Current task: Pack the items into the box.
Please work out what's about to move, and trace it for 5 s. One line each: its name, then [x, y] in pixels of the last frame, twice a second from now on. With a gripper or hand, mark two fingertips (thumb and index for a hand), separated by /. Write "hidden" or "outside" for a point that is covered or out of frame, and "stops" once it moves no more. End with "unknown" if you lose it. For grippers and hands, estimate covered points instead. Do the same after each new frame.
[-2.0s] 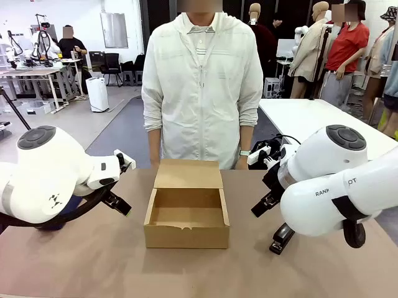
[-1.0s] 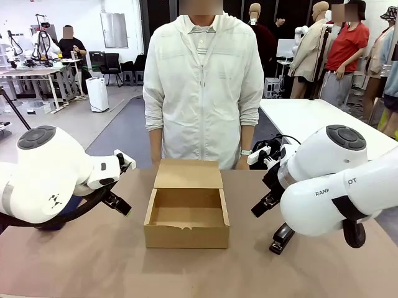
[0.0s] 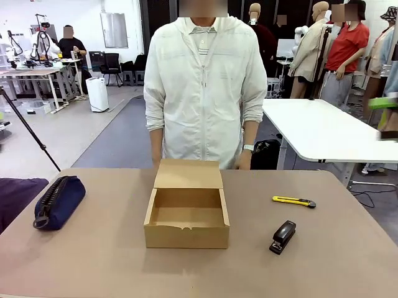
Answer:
hand on the right: [235, 168]/[239, 175] [246, 170]/[253, 179] [253, 187]/[271, 202] [251, 190]/[272, 205] [252, 194]/[274, 208] [243, 178]/[259, 194] [231, 155]/[230, 159] [234, 162]/[234, 167] [237, 169]/[239, 175] [237, 172]/[240, 179] [237, 172]/[240, 179]
robot's left gripper: [1, 120]/[2, 148] outside stops
robot's right gripper: [380, 135]/[376, 104] outside outside outside [351, 181]/[333, 157] [308, 220]/[280, 222] [313, 218]/[286, 223] [320, 224]/[288, 225] [315, 225]/[284, 225] [310, 226]/[279, 225] [312, 235]/[281, 222]

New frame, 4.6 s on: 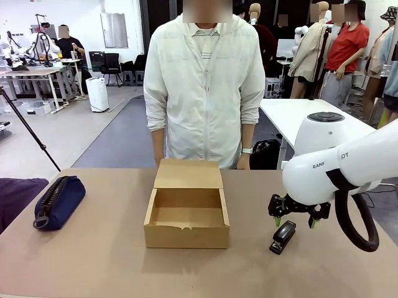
black stapler: [283, 237] [283, 237] [283, 237] [283, 237] [283, 237] [284, 233] [282, 222] [271, 214] [259, 207] [245, 200] [228, 195]
robot's right gripper: [310, 226]/[279, 224] [310, 237]/[280, 222] [307, 240]/[278, 225] [302, 247]/[274, 231] [291, 248]/[274, 237] [284, 244]/[280, 241] [280, 229]/[280, 229] [270, 216]/[270, 216] [270, 220]/[270, 220] [206, 218]/[206, 218] [206, 210]/[206, 210]

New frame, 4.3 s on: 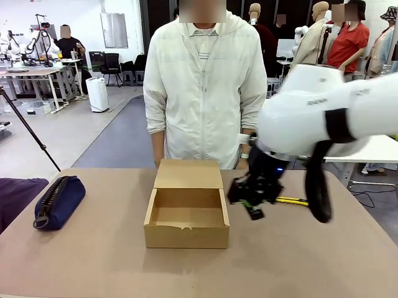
black stapler: [252, 202] [235, 197] [217, 192] [200, 188] [198, 197] [200, 207] [200, 208] [202, 217] [203, 220] stops
hand on the left: [164, 176]/[160, 183] [164, 176]/[161, 183] [165, 176]/[161, 183] [165, 176]/[161, 183] [165, 176]/[161, 183] [165, 176]/[162, 183] [165, 176]/[162, 183] [165, 176]/[161, 183] [164, 176]/[161, 183] [164, 176]/[160, 183] [157, 170]/[152, 176]
robot's right gripper: [240, 213]/[240, 213] [194, 218]/[194, 218] [209, 204]/[209, 204] [205, 199]/[205, 199] [203, 208]/[203, 208] [205, 218]/[205, 218] [205, 215]/[204, 222] [204, 207]/[202, 223] [201, 191]/[196, 209] [243, 175]/[224, 179] [322, 182]/[312, 157]

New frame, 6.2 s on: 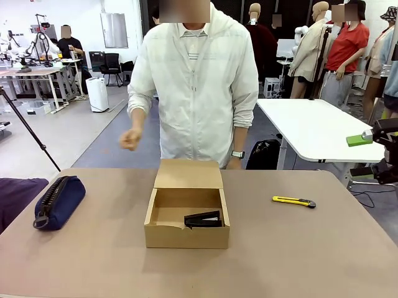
hand on the left: [126, 143]/[121, 146] [112, 151]/[98, 158] [101, 156]/[80, 167] [102, 156]/[82, 167] [106, 155]/[87, 165] [121, 154]/[111, 160] [155, 164]/[150, 168] [164, 168]/[160, 173] [164, 170]/[160, 175] [156, 169]/[151, 175] [160, 173]/[156, 180]
hand on the right: [226, 172]/[229, 180] [226, 172]/[229, 180] [226, 172]/[229, 180] [226, 173]/[229, 181] [227, 174]/[230, 181] [237, 174]/[239, 182] [243, 172]/[246, 180] [245, 171]/[247, 179] [245, 170]/[248, 178] [244, 168]/[248, 175] [238, 171]/[241, 178]
robot's left gripper: outside outside outside [8, 135]/outside [77, 157]/[51, 162] [65, 169]/[38, 170] [55, 187]/[28, 186] [67, 188]/[40, 187] [66, 187]/[41, 188] [72, 201]/[47, 202] [74, 206]/[57, 207]

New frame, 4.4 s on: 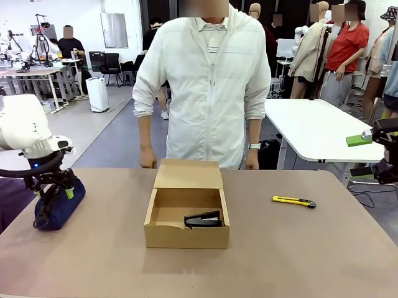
navy zippered pencil case: [60, 203] [61, 204] [53, 191] [45, 179] [26, 170] [22, 169] [93, 153] [198, 173] [190, 177] [188, 187] [187, 198]
hand on the left: [155, 168]/[150, 173] [160, 173]/[156, 180] stops
hand on the right: [246, 168]/[250, 174] [238, 171]/[241, 178] stops
robot's left gripper: [70, 198]/[45, 199] [76, 206]/[56, 207] [68, 206]/[61, 206] [60, 191]/[57, 191] [7, 175]/[5, 175] [16, 175]/[14, 175] [106, 157]/[105, 156] [196, 178]/[196, 176] [188, 182]/[188, 181] [183, 197]/[185, 190] [183, 199]/[185, 187]

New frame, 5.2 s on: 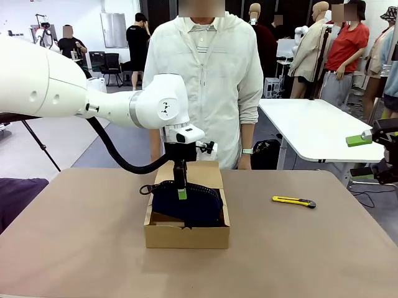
hand on the left: [160, 176]/[157, 183] [160, 176]/[157, 183] [160, 175]/[156, 182] [160, 175]/[156, 182] [162, 172]/[157, 179] [162, 110]/[162, 109] [167, 101]/[166, 97] [179, 165]/[167, 170] [180, 162]/[169, 167] [179, 156]/[170, 160] [165, 167]/[160, 173]
hand on the right: [238, 171]/[241, 178] [238, 171]/[241, 178] [238, 171]/[241, 178] [238, 171]/[241, 178] [237, 169]/[240, 177] [242, 106]/[243, 103] [224, 95]/[228, 92] [192, 163]/[203, 175] [190, 159]/[201, 170] [197, 153]/[205, 161] [226, 164]/[231, 172]
robot's left gripper: [184, 198]/[186, 185] [186, 184]/[187, 173] [149, 126]/[143, 130] [49, 129]/[48, 153] [21, 140]/[25, 169] [29, 140]/[31, 167] [29, 140]/[31, 167] [29, 140]/[31, 168] [41, 144]/[41, 171] [110, 174]/[105, 197] [112, 174]/[108, 196]
robot's right gripper: [350, 174]/[346, 143] [350, 174]/[346, 143] [350, 174]/[346, 143] [350, 174]/[347, 143] [350, 174]/[346, 143] [350, 174]/[346, 143] [350, 174]/[346, 143] [350, 174]/[346, 143] [340, 178]/[333, 150] [273, 196]/[261, 176] [270, 195]/[258, 175]

